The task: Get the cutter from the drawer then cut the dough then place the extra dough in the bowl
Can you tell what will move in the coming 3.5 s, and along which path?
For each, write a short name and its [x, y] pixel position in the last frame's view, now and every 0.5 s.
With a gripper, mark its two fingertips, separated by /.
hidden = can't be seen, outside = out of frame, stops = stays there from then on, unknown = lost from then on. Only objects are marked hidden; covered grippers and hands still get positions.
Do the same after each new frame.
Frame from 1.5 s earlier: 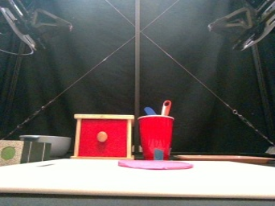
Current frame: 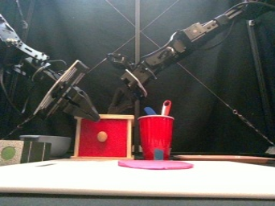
robot's left gripper: [89, 123]/[99, 111] [77, 139]/[99, 119] [87, 138]/[106, 117] [86, 142]/[105, 122] [87, 143]/[105, 125] [92, 138]/[105, 125] [91, 139]/[104, 126] [84, 138]/[99, 124]

